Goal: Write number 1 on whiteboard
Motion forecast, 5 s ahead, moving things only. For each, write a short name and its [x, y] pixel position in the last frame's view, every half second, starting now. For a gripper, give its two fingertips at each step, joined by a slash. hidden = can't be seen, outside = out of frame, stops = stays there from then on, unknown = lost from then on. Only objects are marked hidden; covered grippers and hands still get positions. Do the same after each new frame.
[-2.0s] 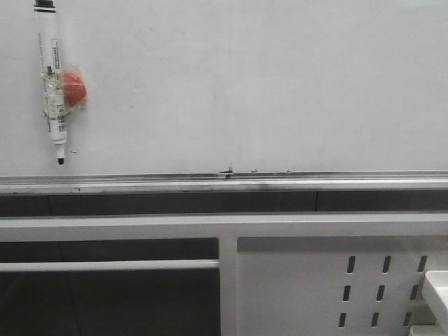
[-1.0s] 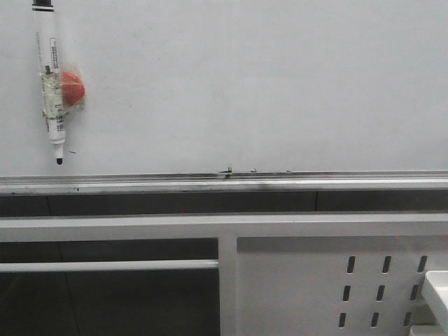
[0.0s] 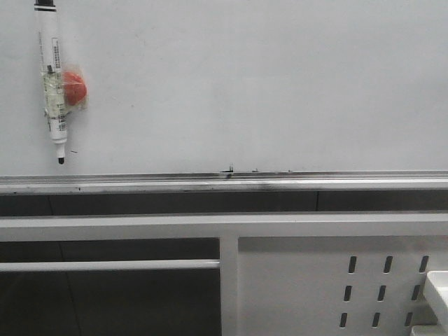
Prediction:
white marker with taped red magnet: [55, 82] [55, 82] [55, 82] [55, 82] [54, 82] [52, 81] [132, 115] [239, 138] [270, 113] [264, 100] [248, 73]
left black gripper: outside outside outside outside [26, 133]/[74, 118] [52, 132]/[79, 115] [145, 172]/[139, 151] [225, 195]/[210, 163] [251, 167]/[235, 129] [252, 146]/[236, 105] [232, 106]/[215, 64]
right black gripper: outside outside outside outside outside outside outside outside [308, 73]/[325, 70] [279, 95]/[293, 84] [266, 58]/[279, 50]

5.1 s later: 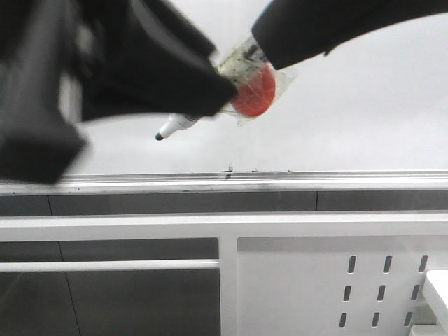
white marker with taped red magnet: [244, 68] [227, 36] [249, 6] [290, 3] [285, 1] [286, 29] [291, 78] [287, 102] [271, 89] [210, 63] [191, 54]
left black gripper: [227, 98]/[211, 56] outside outside outside outside outside outside outside [82, 119]/[68, 74] [156, 123]/[141, 79] [175, 120]/[156, 83]
right black gripper: [264, 50]/[277, 43] [253, 17]/[267, 13] outside outside outside outside outside [300, 90]/[313, 83] [293, 63]/[306, 57] [228, 27]/[242, 23] [210, 15]/[224, 11]

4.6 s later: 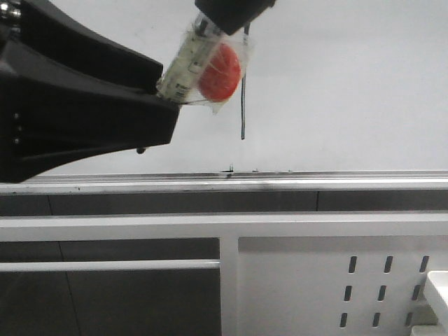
white marker with taped red magnet: [195, 57] [190, 53] [187, 50] [171, 50] [71, 42] [40, 82] [58, 109] [86, 82] stops
left black gripper: [175, 125]/[160, 81] [175, 118]/[155, 84] [176, 115]/[153, 85] [162, 116]/[140, 92] [82, 102]/[61, 94] [56, 134]/[38, 130] [71, 158]/[63, 154] [97, 138]/[111, 127] [100, 139]/[117, 126] [90, 137]/[100, 126] [63, 137]/[58, 130]
right black gripper: [212, 20]/[227, 15] [209, 14]/[224, 10] [206, 9]/[223, 5] [204, 6]/[225, 1] outside outside outside outside outside outside outside

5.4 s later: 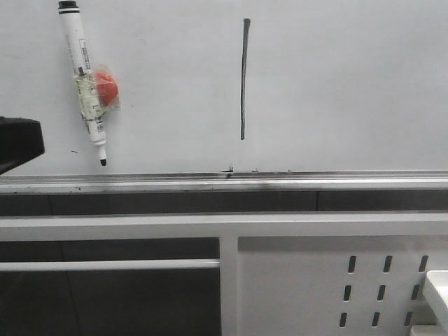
left black gripper: [42, 137]/[25, 133] [59, 125]/[42, 120] [119, 73]/[104, 67] outside outside outside outside outside outside outside outside

